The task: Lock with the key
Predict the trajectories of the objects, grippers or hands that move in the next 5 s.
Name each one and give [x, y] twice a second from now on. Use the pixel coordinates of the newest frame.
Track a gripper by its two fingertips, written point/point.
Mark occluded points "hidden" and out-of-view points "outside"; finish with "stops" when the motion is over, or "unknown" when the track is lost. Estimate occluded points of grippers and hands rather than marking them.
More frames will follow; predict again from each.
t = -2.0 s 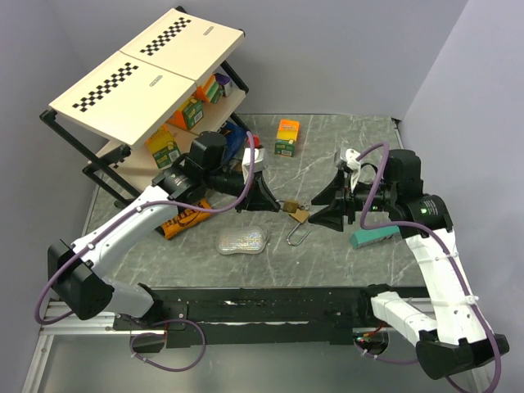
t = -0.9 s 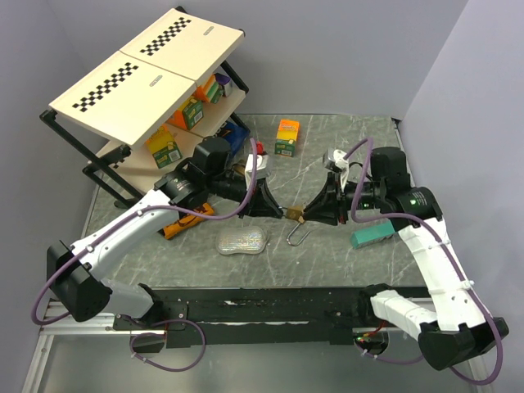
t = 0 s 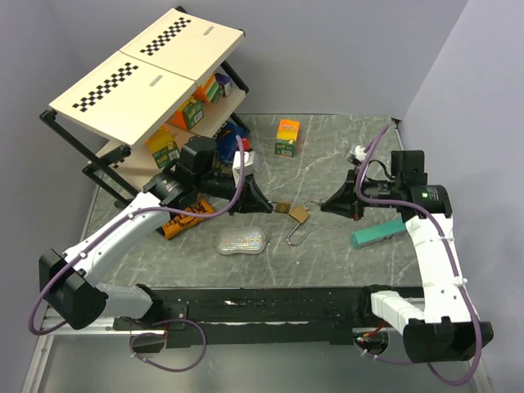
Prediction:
small silver key: [317, 203] [330, 192] [326, 188] [324, 188] [324, 188] hidden hidden [324, 188] [324, 188] [324, 188] hidden
robot's left gripper: [272, 209]/[272, 209] [270, 209]/[270, 209] [269, 211]/[269, 211] [268, 209]/[268, 209] [269, 206]/[269, 206] [273, 202]/[273, 202] [283, 212]/[283, 212] [285, 213]/[285, 213] [286, 213]/[286, 213] [286, 213]/[286, 213] [267, 184]/[280, 191]
robot's right gripper: [321, 207]/[321, 207] [335, 195]/[335, 195] [330, 189]/[330, 189] [327, 189]/[327, 189] [323, 189]/[333, 189] [320, 179]/[337, 161] [299, 222]/[304, 187] [293, 224]/[294, 198] [292, 219]/[293, 197] [290, 215]/[291, 200] [301, 196]/[308, 186]

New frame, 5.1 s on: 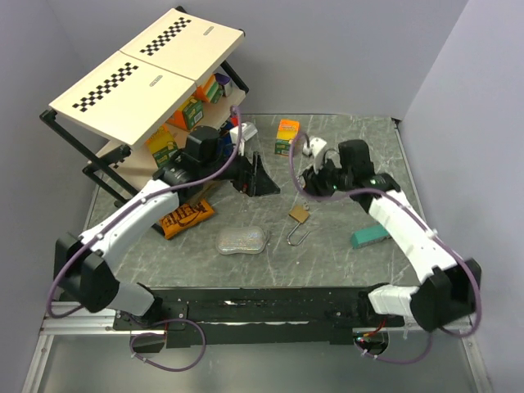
robot's left gripper: [266, 180]/[279, 190] [246, 163]/[265, 175] [242, 161]/[261, 174] [240, 162]/[259, 173] [243, 164]/[259, 178] [247, 171]/[260, 186] [247, 175]/[260, 189] [246, 176]/[259, 190] stops
robot's right gripper: [303, 191]/[310, 182] [300, 185]/[309, 183] [301, 190]/[311, 190] [302, 189]/[316, 190] [297, 186]/[317, 187] [295, 193]/[310, 184] [287, 216]/[299, 204] [287, 215]/[299, 204] [288, 215]/[301, 204] [288, 217]/[300, 206] [290, 215]/[299, 208]

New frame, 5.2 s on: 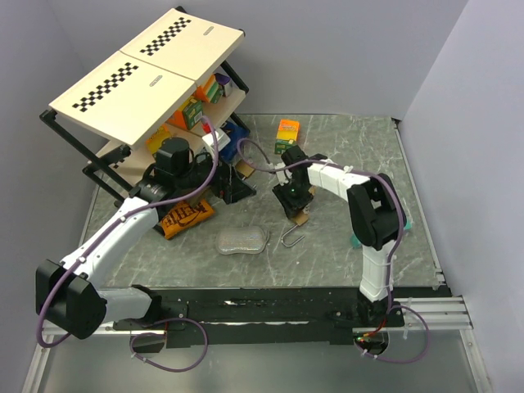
long-shackle brass padlock: [296, 228] [296, 212] [296, 213] [296, 213] [293, 220] [292, 214] [295, 212] [297, 218] [297, 218] [293, 214] [289, 214]
silver keys on ring: [307, 210] [312, 200] [311, 201] [311, 201] [312, 221] [315, 217] [319, 214] [322, 223] hidden hidden hidden
robot's left gripper: [242, 176]/[256, 191] [250, 186]/[260, 204] [275, 211]/[283, 232] [280, 216]/[286, 229] [284, 220]/[284, 221] [278, 216]/[278, 216] [280, 216]/[280, 217] [281, 224]/[281, 224] [283, 220]/[283, 220] [280, 207]/[278, 223] [266, 207]/[264, 224]
robot's right gripper: [289, 216]/[299, 210] [293, 201]/[304, 196] [292, 201]/[303, 197] [291, 200]/[302, 196] [291, 199]/[306, 195] [308, 190]/[327, 170] [316, 232]/[324, 198] [311, 242]/[314, 210] [305, 231]/[306, 212] [301, 225]/[302, 219] [297, 221]/[298, 216]

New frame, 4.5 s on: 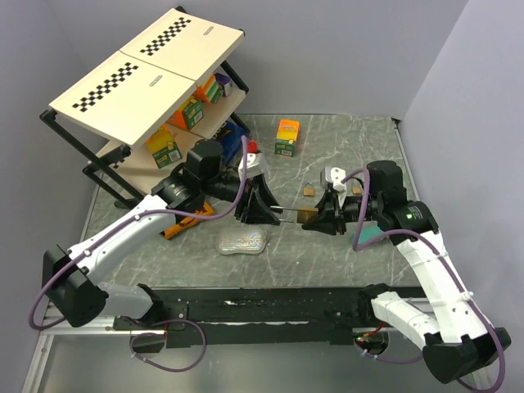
long-shackle brass padlock: [294, 214] [290, 214] [286, 213] [285, 210] [286, 212] [289, 215] [288, 215] [280, 208] [280, 211] [280, 213] [277, 209]
silver keys on ring: hidden hidden hidden hidden hidden hidden hidden [305, 212] [305, 216] [306, 219] [316, 218]
robot's left gripper: [282, 211]/[280, 222] [266, 207]/[264, 225] [268, 210]/[267, 217] [269, 212]/[268, 218] [272, 219]/[272, 219] [278, 223]/[278, 223] [277, 224]/[277, 224] [268, 214]/[268, 215] [267, 217]/[267, 217] [267, 219]/[267, 219] [263, 214]/[263, 214]
robot's right gripper: [302, 225]/[302, 220] [298, 221]/[298, 216] [293, 226]/[292, 221] [292, 224]/[292, 218] [292, 225]/[292, 220] [290, 229]/[290, 224] [289, 232]/[289, 227] [303, 226]/[305, 204] [304, 221]/[305, 213] [305, 217]/[305, 217] [323, 216]/[323, 216]

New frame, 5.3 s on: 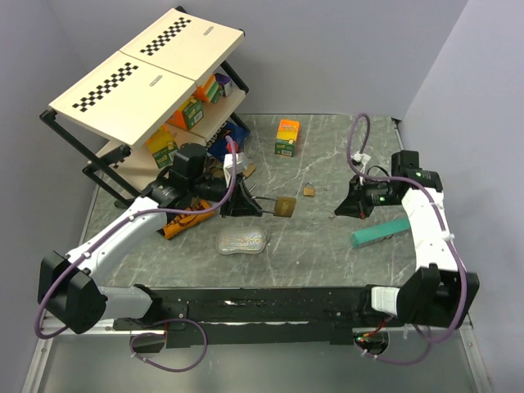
long-shackle brass padlock: [275, 205] [273, 207] [273, 209] [276, 214] [289, 217] [293, 219] [295, 219] [296, 219] [311, 219] [318, 221] [321, 217]
silver keys on ring: [331, 213] [340, 218] [344, 220] [345, 221] [345, 221] hidden hidden hidden hidden hidden [345, 221]
robot's left gripper: [262, 212]/[262, 212] [260, 213]/[260, 214] [260, 215]/[261, 215] [262, 218]/[262, 219] [278, 222]/[278, 222] [282, 224]/[282, 225] [283, 224]/[284, 224] [283, 222]/[284, 223] [267, 199]/[277, 212] [252, 183]/[268, 196] [249, 180]/[265, 194]
robot's right gripper: [335, 212]/[335, 212] [345, 217]/[345, 217] [346, 219]/[346, 219] [341, 216]/[352, 214] [330, 206]/[346, 187] [303, 236]/[310, 206] [295, 234]/[301, 205] [295, 227]/[300, 208] [312, 228]/[323, 216] [312, 230]/[326, 227] [314, 223]/[329, 223]

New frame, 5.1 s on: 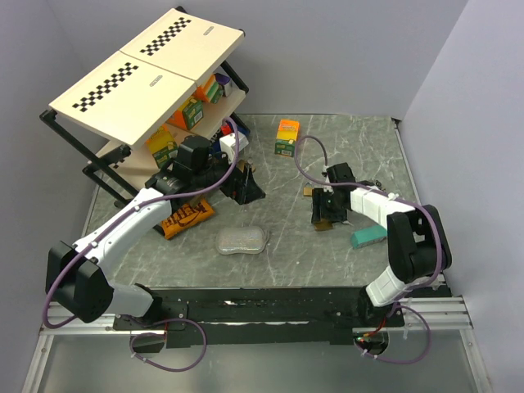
large brass padlock: [246, 176] [246, 176] [246, 176] [246, 176] [246, 177] [248, 180] [252, 187] [257, 194] [255, 207] stops
robot's left gripper: [248, 180]/[264, 194] [249, 177]/[264, 193] [250, 171]/[266, 186] [254, 176]/[258, 178] [245, 180]/[250, 182] [237, 181]/[242, 184] [243, 185]/[243, 185] [251, 193]/[251, 193] [258, 192]/[258, 192] [246, 190]/[260, 207] [247, 197]/[258, 216]
robot's right gripper: [314, 221]/[329, 221] [311, 219]/[333, 221] [307, 204]/[331, 205] [313, 189]/[338, 182] [316, 193]/[341, 184] [317, 195]/[342, 186] [317, 195]/[342, 186] [318, 204]/[341, 193] [314, 210]/[335, 195] [314, 213]/[334, 197] [315, 215]/[335, 199]

